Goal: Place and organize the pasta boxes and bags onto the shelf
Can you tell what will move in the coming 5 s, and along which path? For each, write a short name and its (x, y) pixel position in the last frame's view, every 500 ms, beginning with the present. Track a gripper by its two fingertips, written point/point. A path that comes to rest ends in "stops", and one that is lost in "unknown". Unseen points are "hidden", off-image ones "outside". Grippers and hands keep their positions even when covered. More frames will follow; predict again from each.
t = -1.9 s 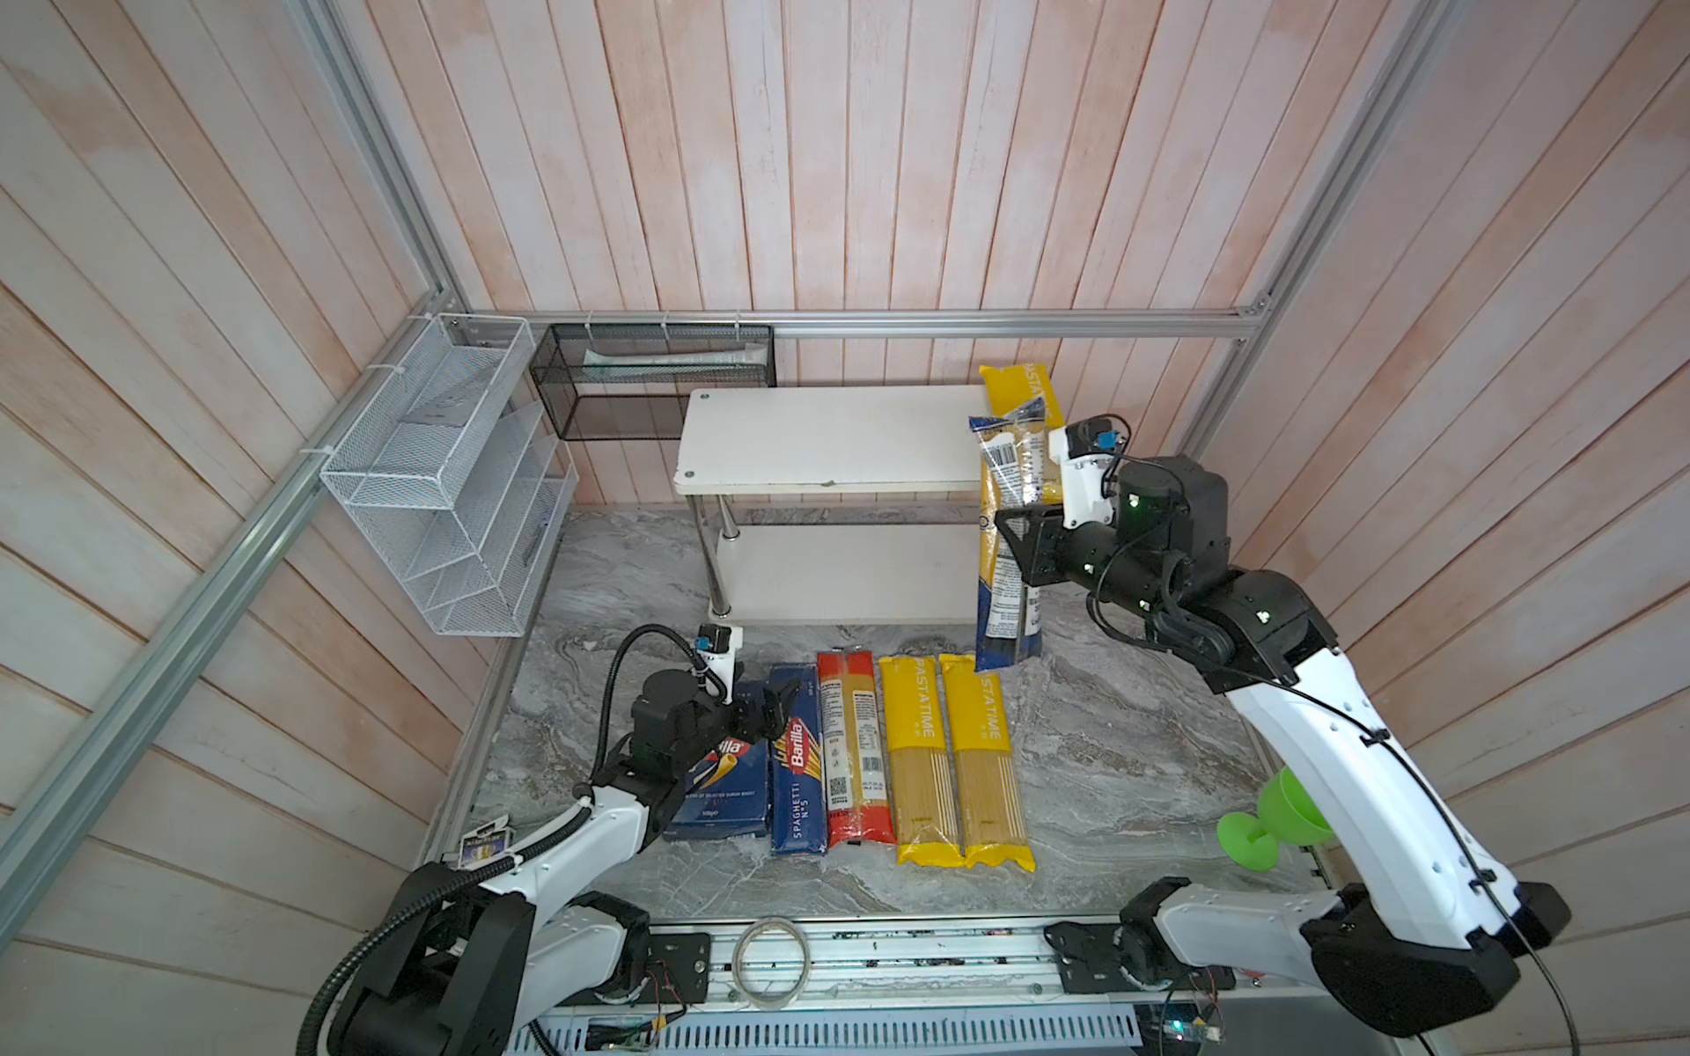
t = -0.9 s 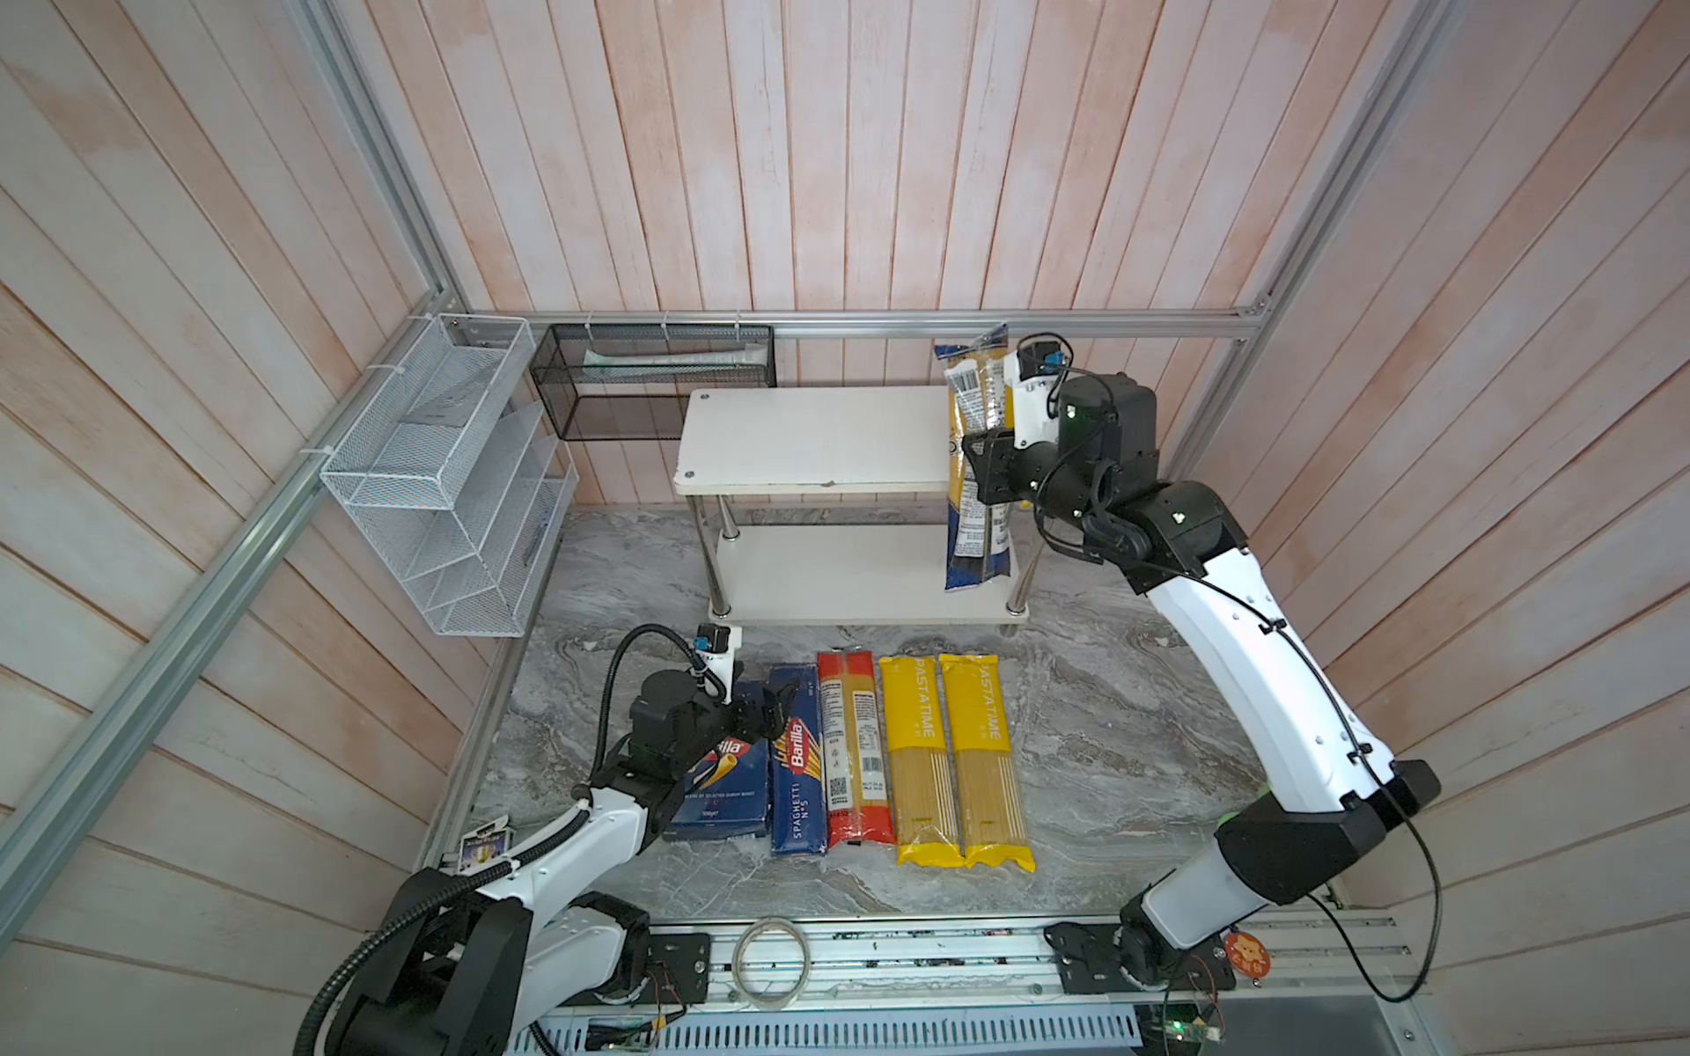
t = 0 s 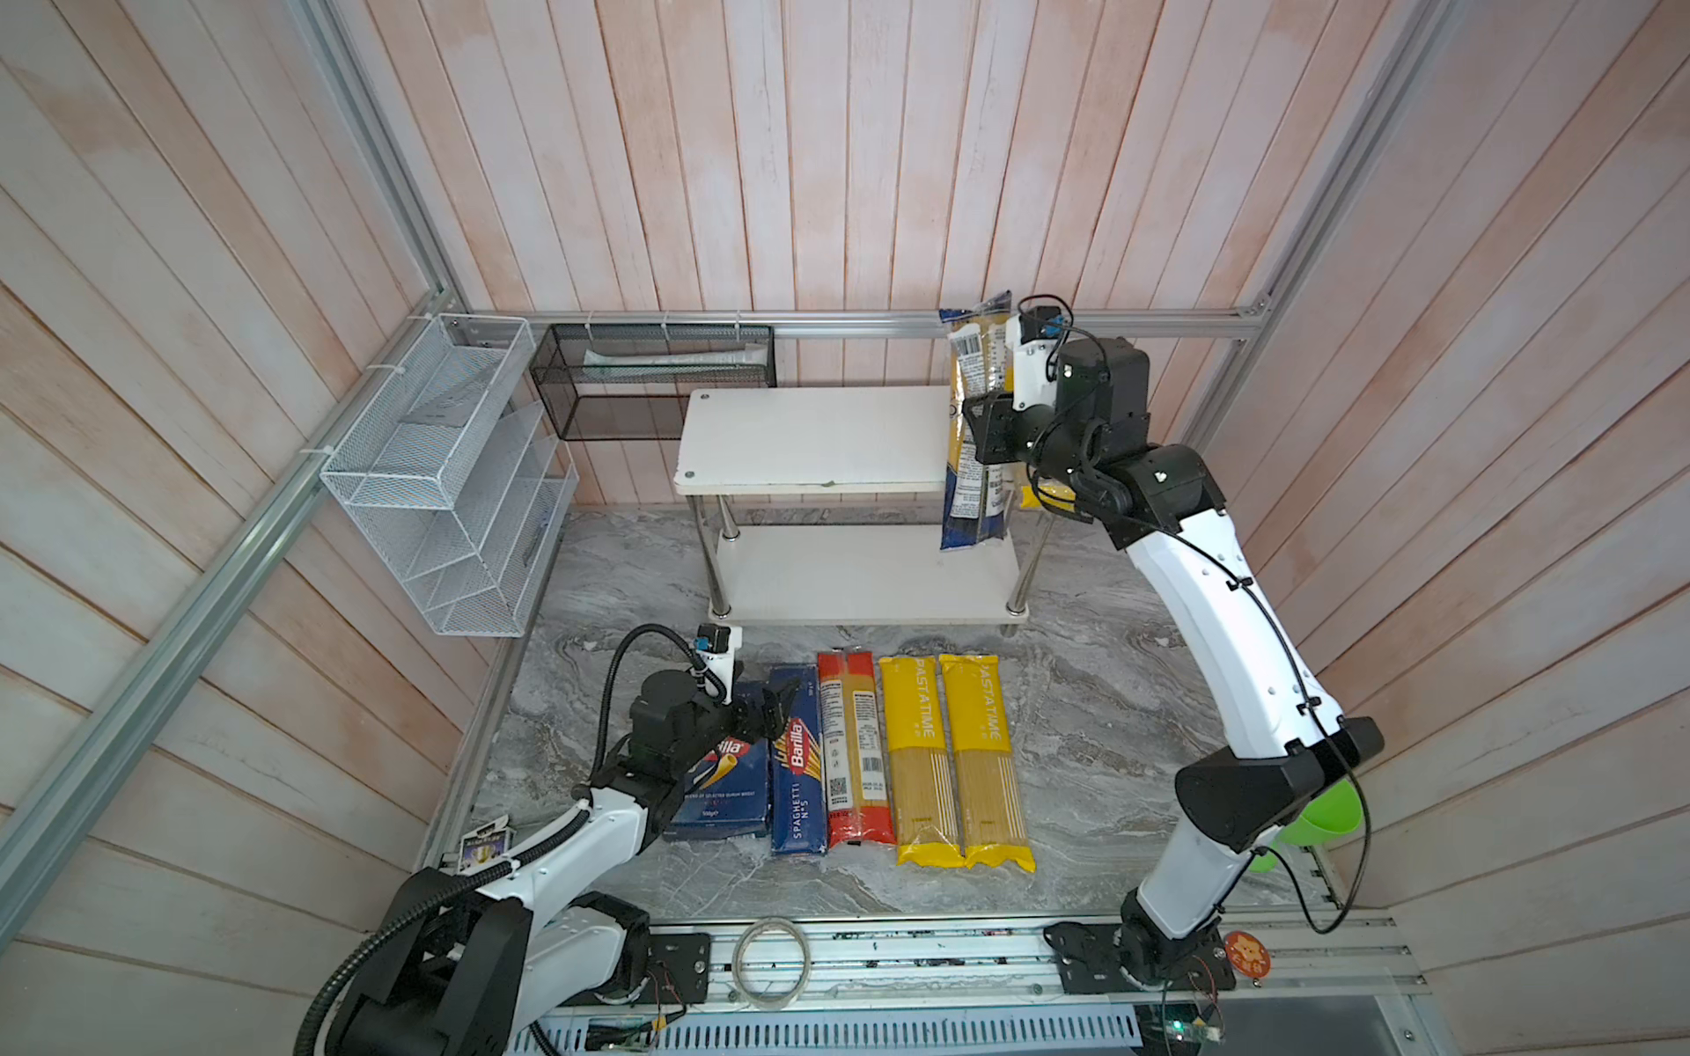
robot's right gripper: (964, 405)/(980, 404) (958, 395)/(974, 394) (959, 389)/(973, 390) (958, 387)/(971, 389) (951, 373)/(979, 375) (958, 428)/(988, 420) (964, 530)/(991, 522) (949, 531)/(976, 524) (933, 530)/(959, 523) (920, 530)/(945, 523) (942, 564)/(966, 553)

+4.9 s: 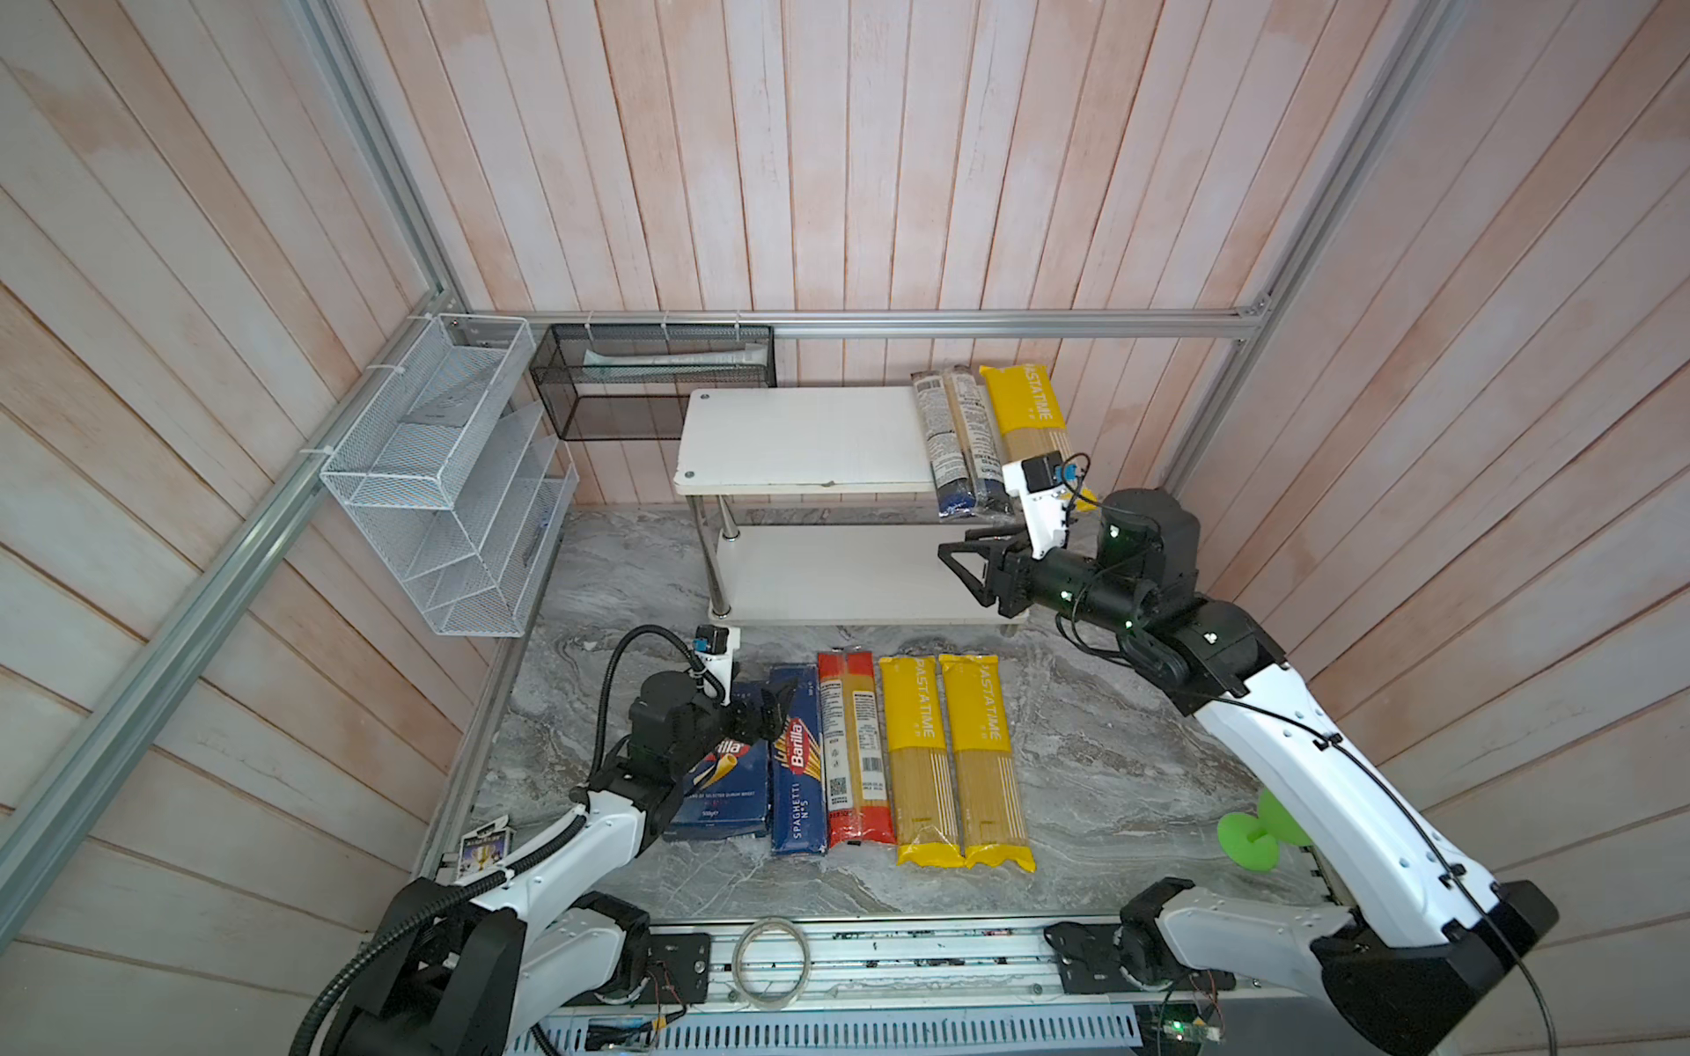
robot's left gripper: (740, 665)/(795, 681) (727, 645)/(786, 666) (698, 674)/(760, 690) (698, 679)/(761, 695) stops
robot's right gripper: (939, 550)/(963, 539) (945, 666)/(971, 657) (971, 729)/(1003, 728) (972, 750)/(1017, 752) (964, 764)/(1026, 766) (956, 771)/(1019, 772) (958, 773)/(1019, 774) (959, 766)/(1021, 768) (965, 769)/(1027, 773) (963, 759)/(1022, 763) (964, 755)/(1018, 759)

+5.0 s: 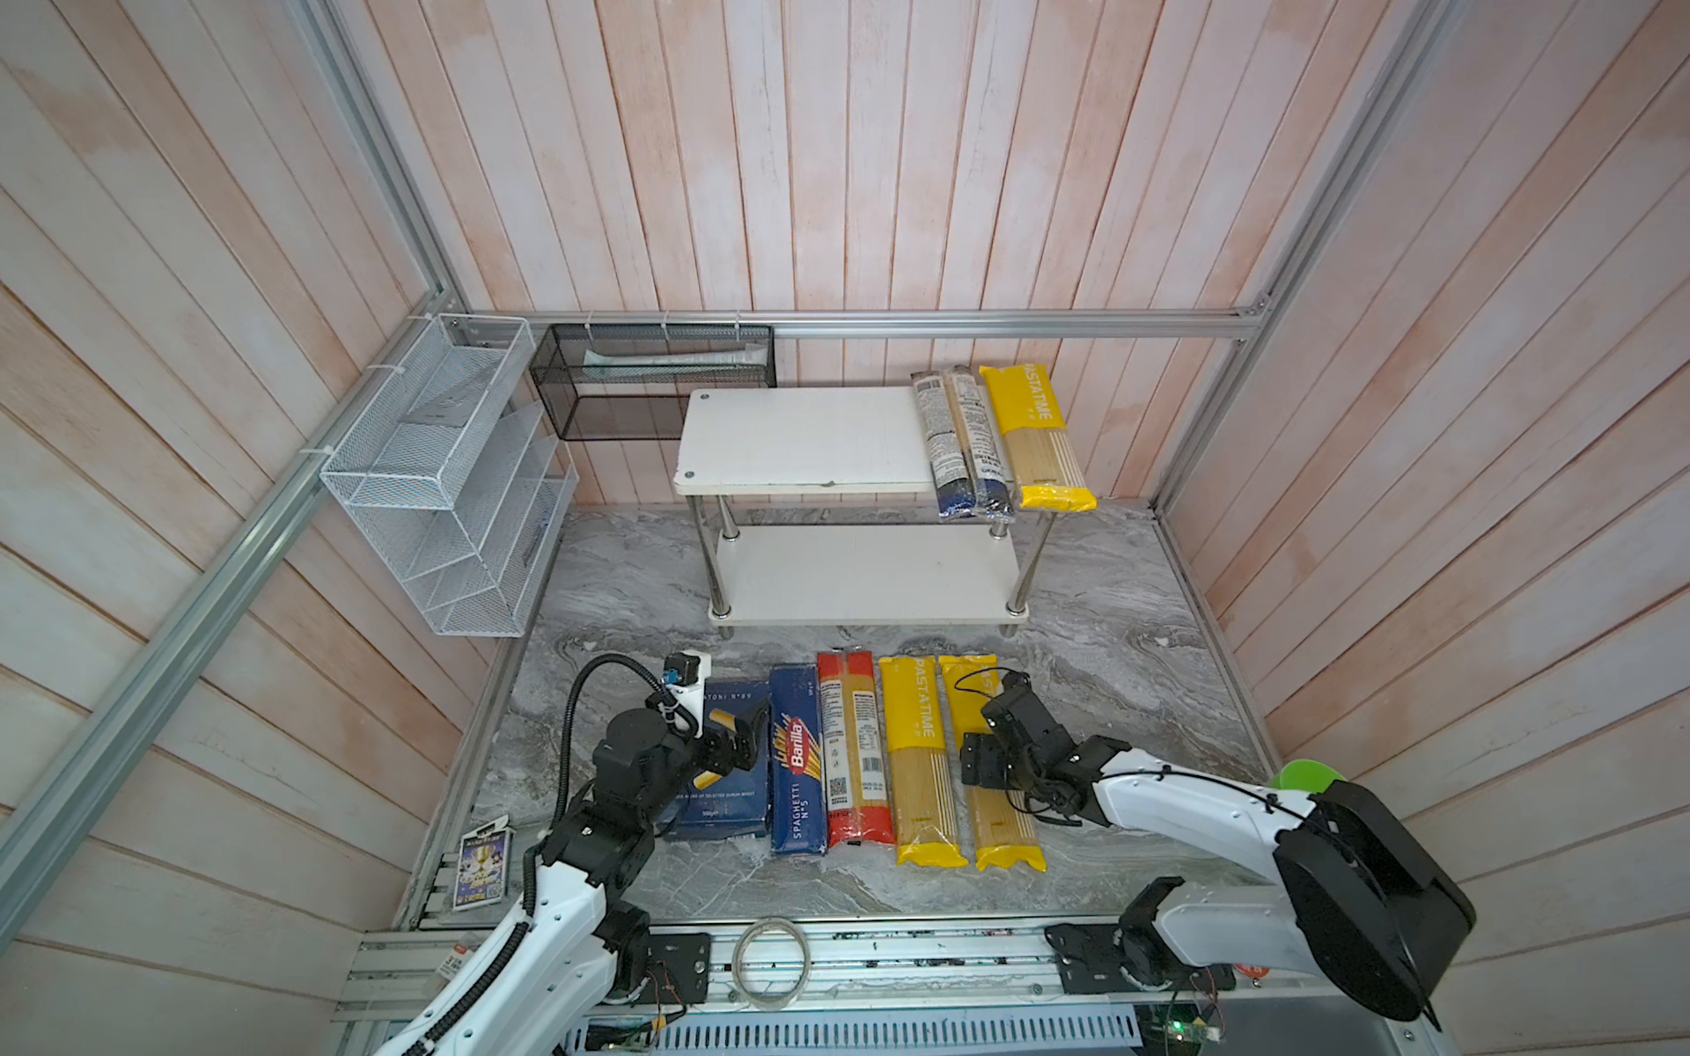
yellow spaghetti bag: (990, 763) (990, 763) (990, 763) (990, 763) (997, 767) (1002, 779) (1006, 779) (1001, 774) (986, 765) (954, 741) (921, 706)
robot's right gripper: (964, 755)/(1018, 759) (953, 751)/(1013, 754) (959, 748)/(1011, 750) (970, 750)/(1005, 752) (983, 755)/(1001, 757) (992, 765)/(1006, 767) (994, 767)/(1006, 769) (985, 745)/(997, 746) (972, 753)/(983, 753) (931, 711)/(941, 708) (905, 686)/(915, 682)

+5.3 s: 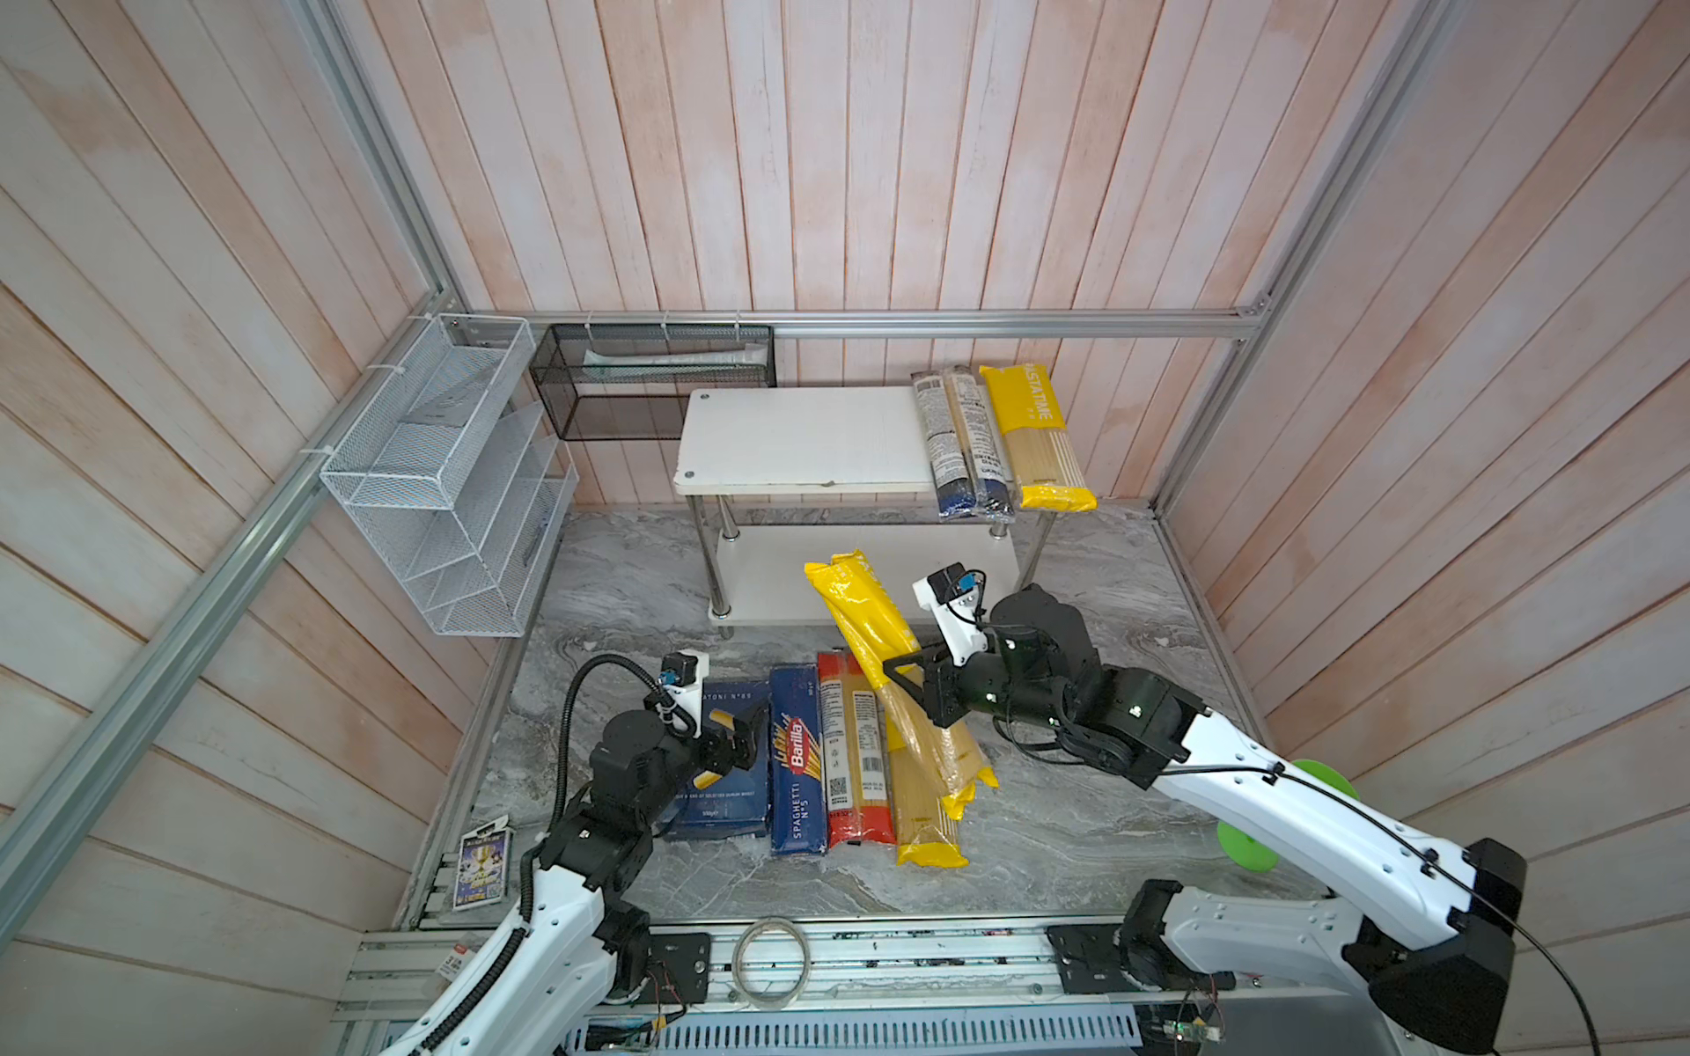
yellow spaghetti bag: (903, 684) (903, 652) (894, 609) (885, 565) (873, 511) (864, 464) (866, 435) (877, 418) (883, 407) stops
robot's right gripper: (886, 666)/(895, 660) (886, 636)/(897, 631) (868, 597)/(879, 592) (870, 553)/(882, 548) (849, 498)/(862, 493) (857, 458)/(870, 454) (855, 427)/(869, 424) (858, 404)/(871, 402) (870, 399)/(883, 398) stops

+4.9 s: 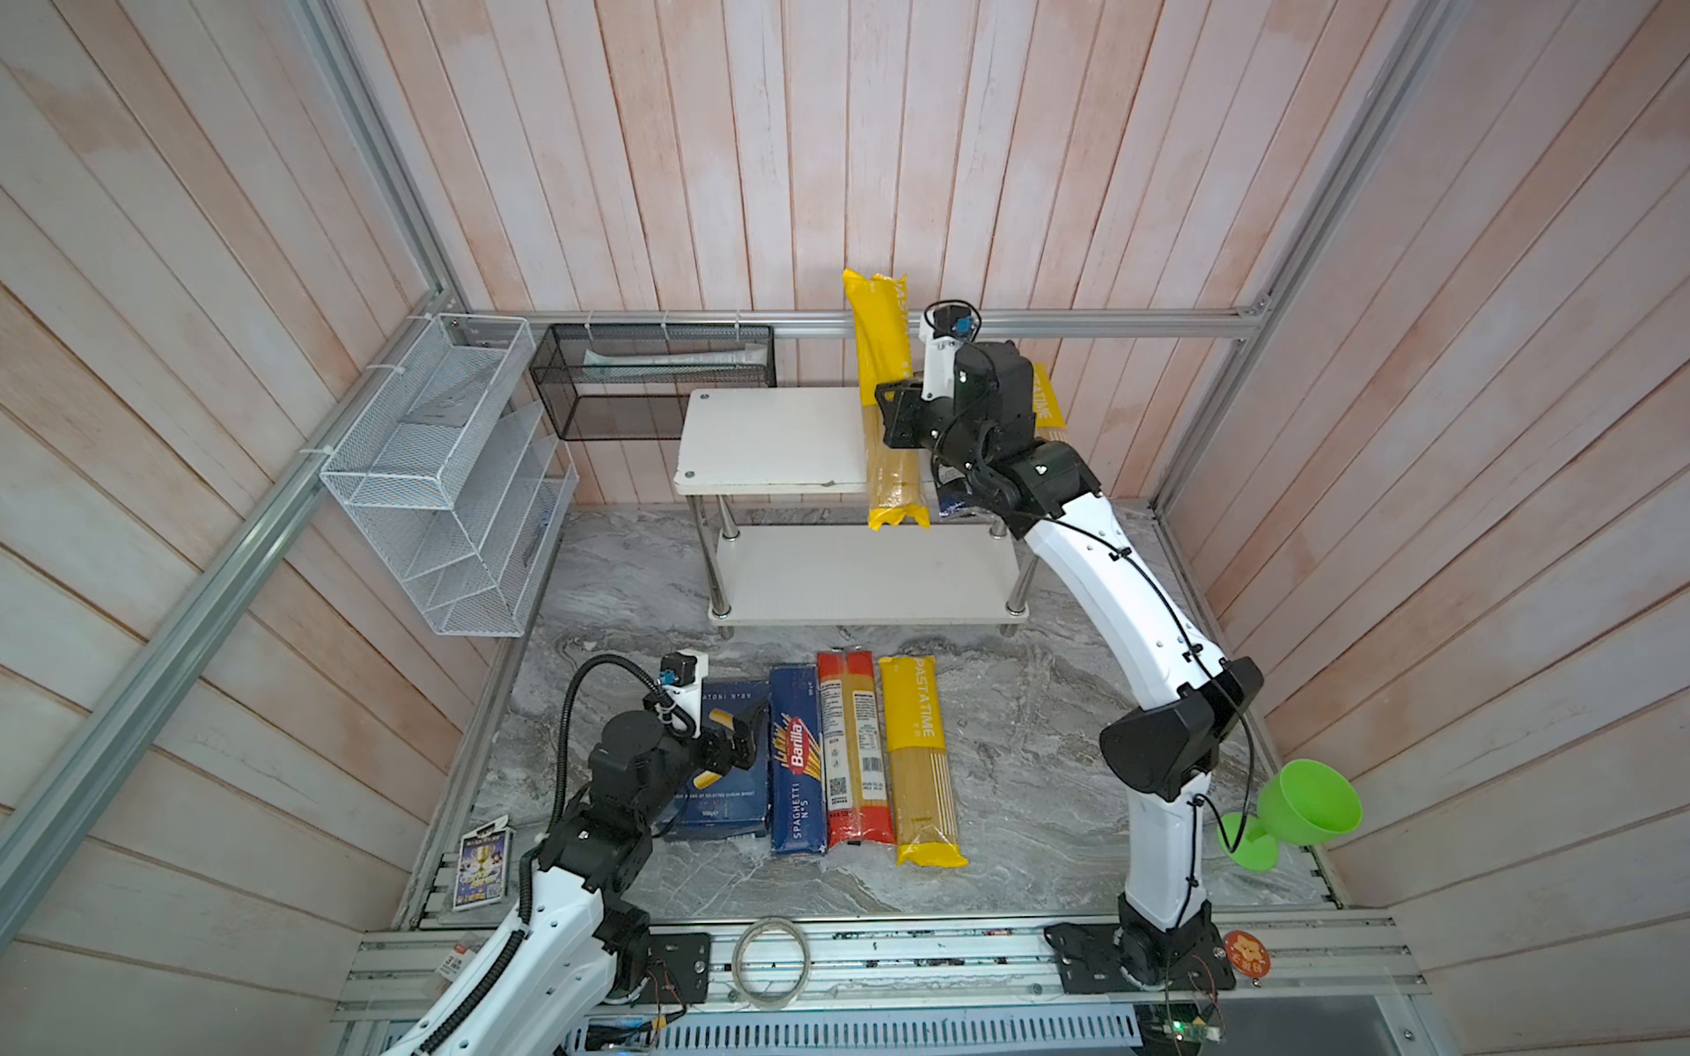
yellow spaghetti bag: (890, 396) (890, 414) (879, 436) (879, 436) (879, 436) (879, 436) (879, 436) (879, 434) (876, 429) stops
robot's right gripper: (877, 390)/(889, 391) (878, 387)/(895, 390) (879, 368)/(900, 371) (900, 456)/(923, 448) (904, 567)/(923, 552) (875, 568)/(893, 552) (856, 548)/(874, 531) (833, 536)/(851, 520) (804, 511)/(820, 495) (765, 508)/(781, 489) (866, 620)/(890, 599)

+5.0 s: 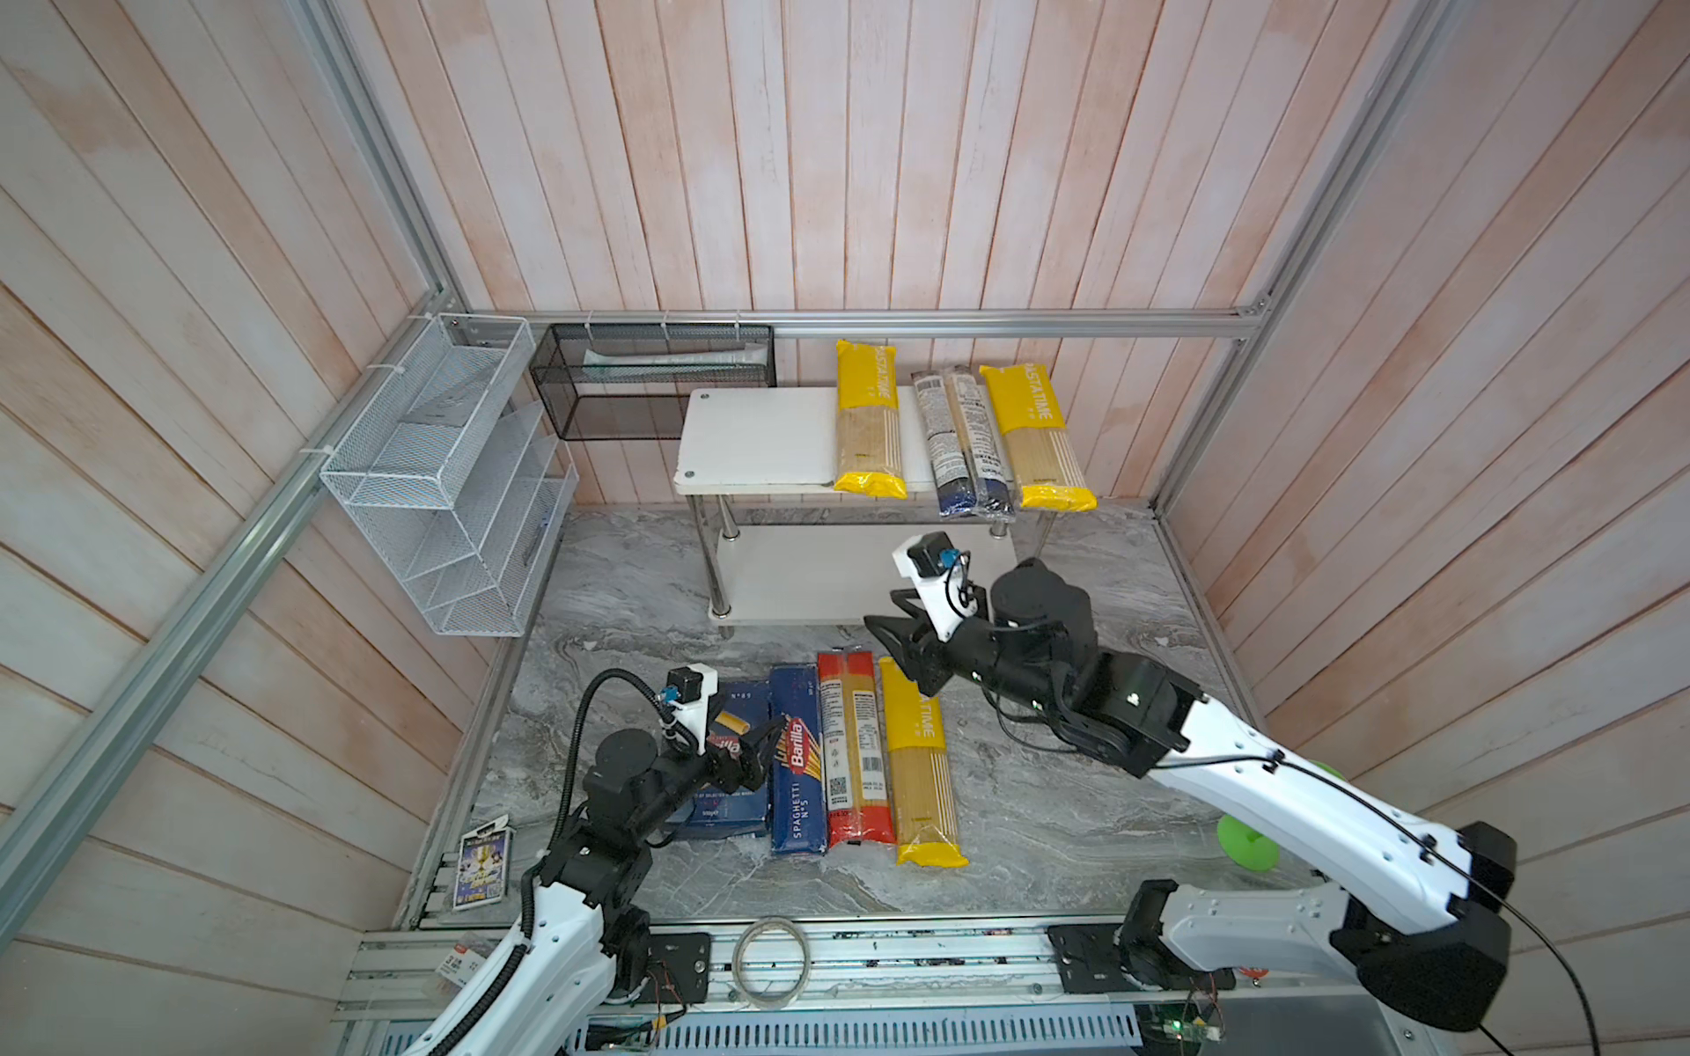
robot's right gripper: (866, 620)/(890, 599) (952, 726)/(984, 718) (930, 721)/(968, 715) (912, 741)/(960, 732) (897, 763)/(948, 753) (892, 765)/(944, 756) (903, 769)/(958, 759) (914, 772)/(968, 757) (915, 772)/(969, 756) (913, 765)/(960, 753) (922, 760)/(955, 754)

